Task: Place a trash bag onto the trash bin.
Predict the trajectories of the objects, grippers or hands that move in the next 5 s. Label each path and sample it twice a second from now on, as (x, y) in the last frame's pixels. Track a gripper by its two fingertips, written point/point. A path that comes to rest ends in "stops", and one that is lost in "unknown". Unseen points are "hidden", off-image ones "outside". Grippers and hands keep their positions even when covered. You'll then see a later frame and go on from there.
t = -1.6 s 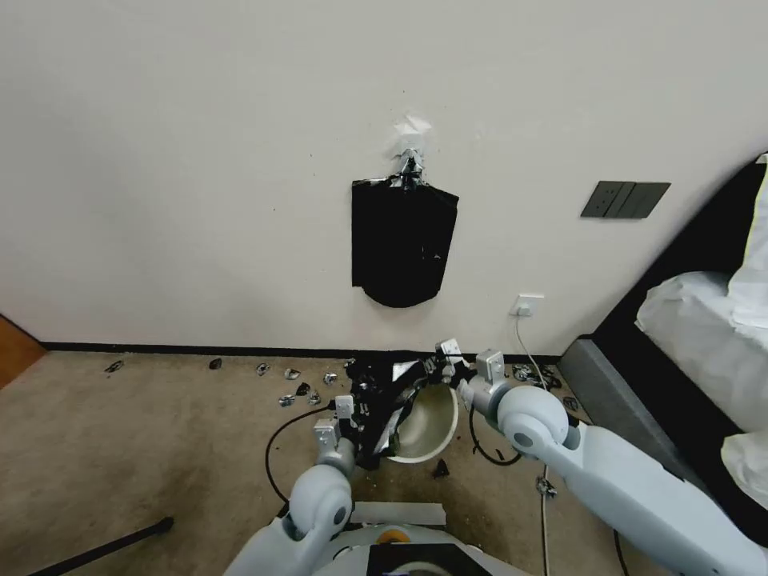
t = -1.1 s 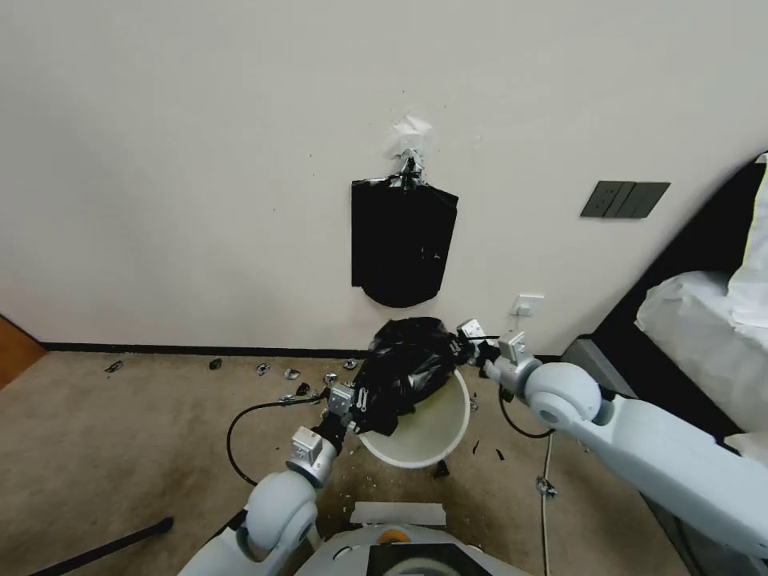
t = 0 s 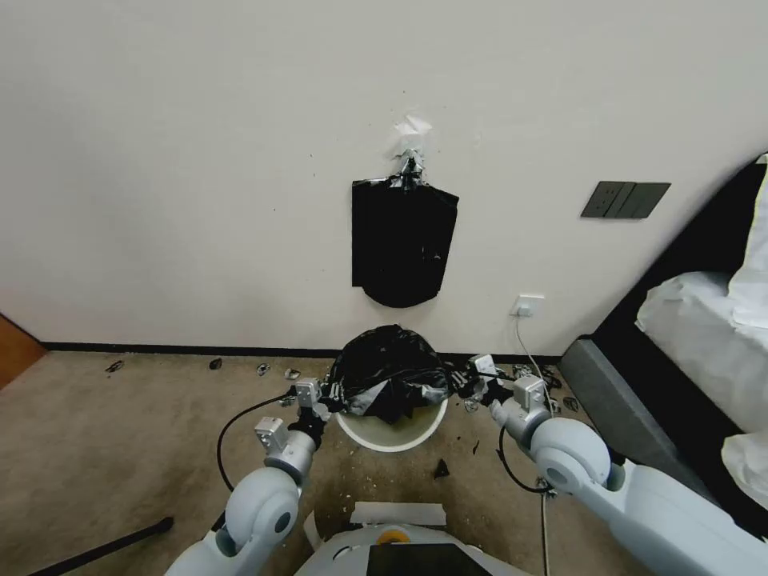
black trash bag: (391, 372) (394, 378) (397, 384) (399, 389) (400, 391) (392, 393) (390, 401) (389, 403) (384, 399) (377, 394) (379, 396)
white round trash bin: (391, 401) (391, 406) (391, 411) (393, 416) (395, 420) (390, 411) (389, 404) (389, 403) (385, 402) stops
robot's left gripper: (344, 369)/(345, 369) (331, 369)/(332, 369) (346, 376)/(347, 376) (351, 378)/(352, 379) (352, 382)/(353, 382) (349, 385)/(350, 385) (342, 383)/(342, 382) (350, 395)/(351, 395) (348, 398)/(348, 397) (329, 384)/(330, 384) (332, 381)/(333, 381)
robot's right gripper: (448, 358)/(439, 362) (472, 342)/(440, 356) (429, 394)/(400, 427) (412, 406)/(401, 422) (408, 407)/(403, 414) (396, 419)/(396, 419) (382, 473)/(382, 474) (407, 477)/(407, 477) (409, 468)/(406, 475) (417, 456)/(402, 488) (414, 448)/(404, 460)

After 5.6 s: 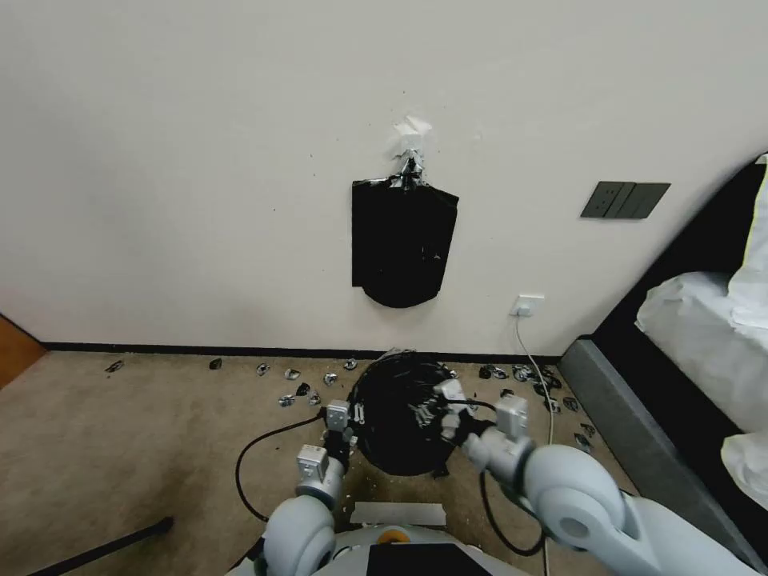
black trash bag: (403, 413) (409, 415) (415, 418) (421, 420) (423, 425) (426, 426) (428, 426) (431, 430) (426, 429) (416, 433) (408, 437)
white round trash bin: (403, 419) (409, 421) (414, 424) (420, 426) (422, 430) (424, 432) (426, 432) (428, 435) (423, 434) (414, 437) (407, 439)
robot's left gripper: (361, 387)/(362, 388) (366, 387)/(367, 387) (371, 391)/(372, 391) (374, 394)/(375, 394) (376, 398)/(377, 398) (378, 400)/(379, 400) (376, 396)/(377, 396) (380, 400)/(381, 400) (377, 399)/(378, 399) (369, 410)/(370, 410) (364, 419)/(365, 418)
robot's right gripper: (401, 397)/(401, 397) (396, 404)/(396, 404) (404, 408)/(404, 408) (406, 403)/(406, 403) (401, 405)/(401, 406) (403, 407)/(403, 407) (403, 407)/(403, 407) (404, 408)/(404, 408) (403, 407)/(403, 407) (415, 402)/(400, 410) (437, 400)/(403, 418)

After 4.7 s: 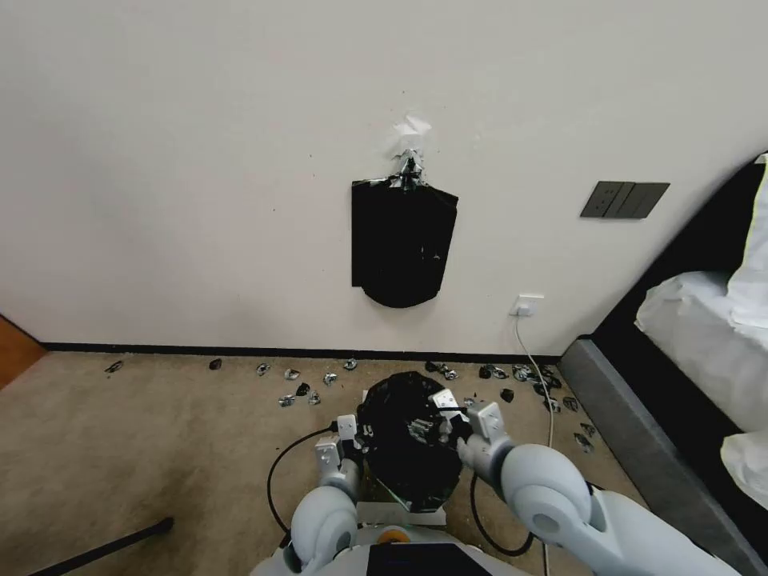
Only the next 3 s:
robot's left gripper: (368, 418)/(368, 418) (365, 419)/(365, 419) (358, 421)/(373, 417) (311, 386)/(350, 388) (266, 397)/(312, 398) (270, 406)/(316, 407) (270, 406)/(316, 407)
robot's right gripper: (424, 401)/(402, 413) (437, 397)/(401, 416) (441, 397)/(405, 415) (463, 369)/(426, 381) (506, 393)/(463, 396) stops

